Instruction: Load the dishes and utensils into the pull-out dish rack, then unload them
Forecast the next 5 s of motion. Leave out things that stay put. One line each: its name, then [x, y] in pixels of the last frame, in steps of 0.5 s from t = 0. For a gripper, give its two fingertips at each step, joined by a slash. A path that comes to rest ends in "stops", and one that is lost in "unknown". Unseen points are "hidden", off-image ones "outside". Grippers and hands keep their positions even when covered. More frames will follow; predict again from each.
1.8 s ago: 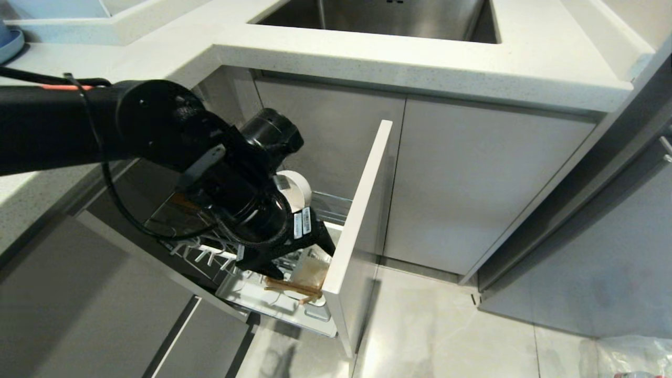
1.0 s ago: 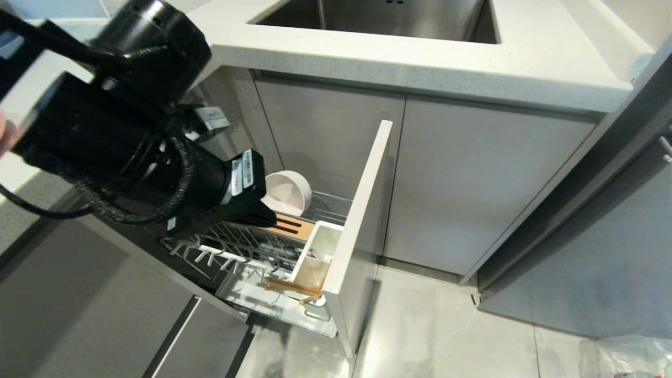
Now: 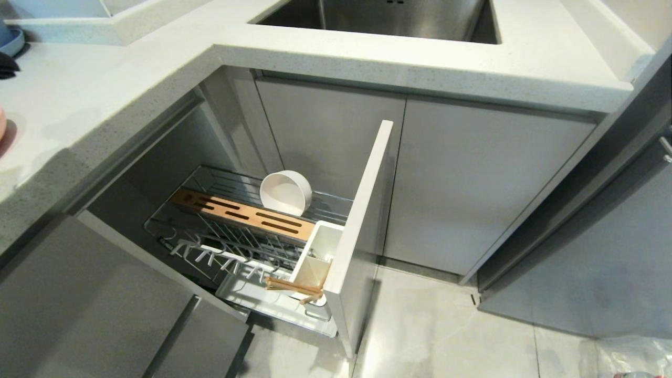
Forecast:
robot's left gripper: [4, 61]/[5, 60] outside outside outside outside outside outside outside outside outside outside

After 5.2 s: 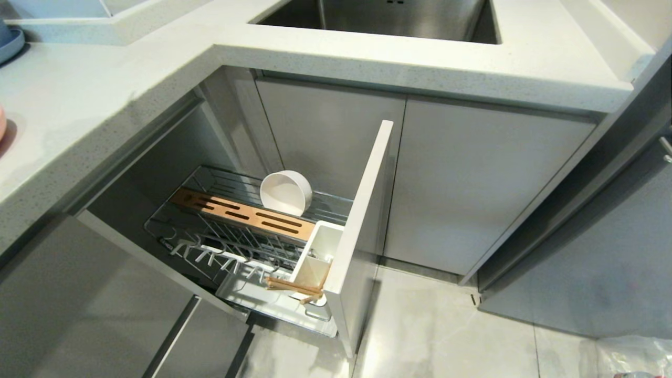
wooden chopstick: hidden hidden [169, 164] [225, 211] [261, 243] [276, 261] [289, 272] [297, 273] [303, 274] [306, 277] [306, 280]
robot's left gripper: outside [46, 51]/[44, 45] [176, 183]/[178, 179] [227, 216]/[230, 213] [266, 248]/[269, 245] [276, 266]/[279, 263] [287, 277]/[290, 275] [297, 275]/[300, 273] [304, 274]/[306, 272] [307, 280]/[309, 278] [307, 281]/[309, 279]

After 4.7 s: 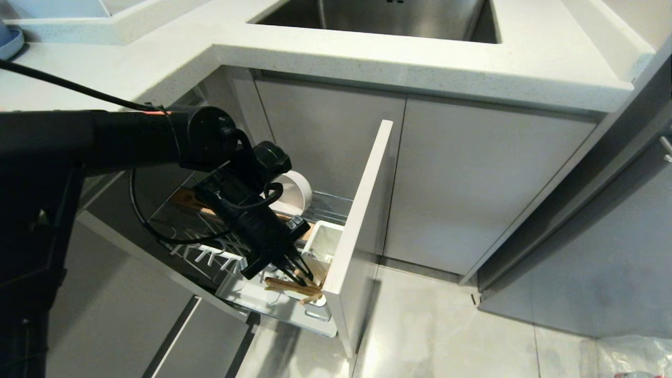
wooden chopstick: [306, 278] [306, 281] [302, 285] [298, 289] stops
robot's left gripper: [306, 280]/[308, 278] [308, 282]/[310, 280] [307, 283]/[309, 281] [295, 287]/[315, 269] [281, 286]/[319, 252] [269, 259]/[303, 226] [248, 211]/[249, 210] [136, 127]/[137, 125] outside outside outside

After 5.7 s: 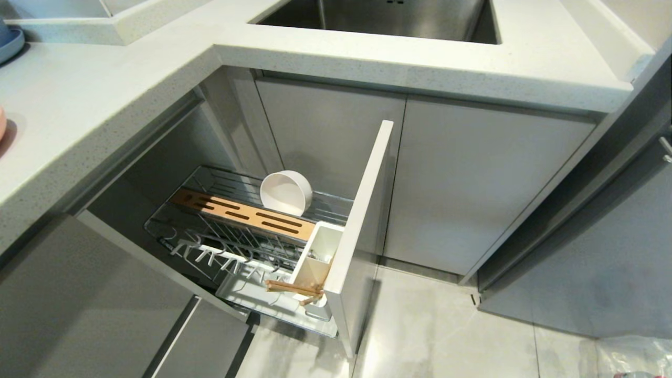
robot's left gripper: outside outside outside outside outside outside outside outside outside outside [36, 192]/[36, 192]

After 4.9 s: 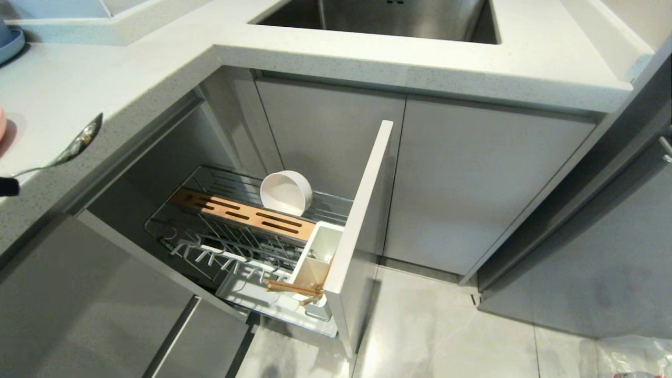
metal spoon: [17, 174] [85, 204] [175, 221] [254, 225] [287, 245] [301, 252] [306, 258] [308, 262] [310, 265] stops
robot's left gripper: [12, 184]/[12, 185] [101, 206]/[101, 206] [204, 216]/[205, 216] [277, 219]/[278, 219] [296, 240]/[297, 240] [308, 248]/[309, 248] [312, 252]/[313, 252] stops

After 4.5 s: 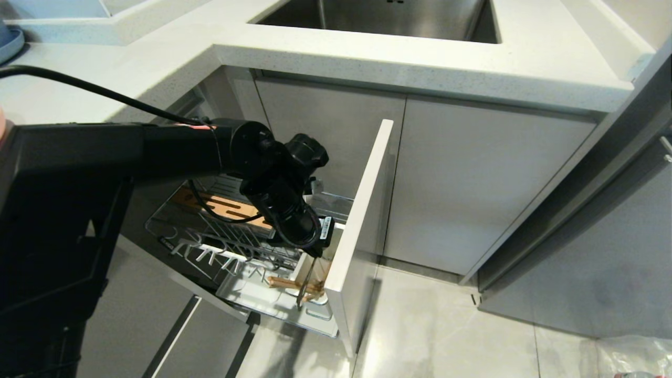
wooden chopstick: [298, 286] [297, 288] [297, 288] [297, 288] [297, 288] [297, 288] [301, 289] [309, 291] stops
metal spoon: [313, 264] [311, 267] [308, 272] [309, 269] [310, 268] [310, 269] [312, 272] [318, 275] stops
pull-out dish rack drawer: [281, 239] [281, 239] [281, 239] [281, 239] [281, 239] [281, 239] [286, 241] [293, 243] stops
robot's left gripper: [318, 251]/[318, 251] [316, 253]/[317, 253] [311, 257]/[312, 257] [316, 236]/[317, 236] [305, 240]/[306, 240] [301, 248]/[317, 248] [296, 259]/[335, 258] [293, 261]/[340, 260] [298, 259]/[328, 260] [312, 259]/[313, 259] [311, 250]/[312, 249]

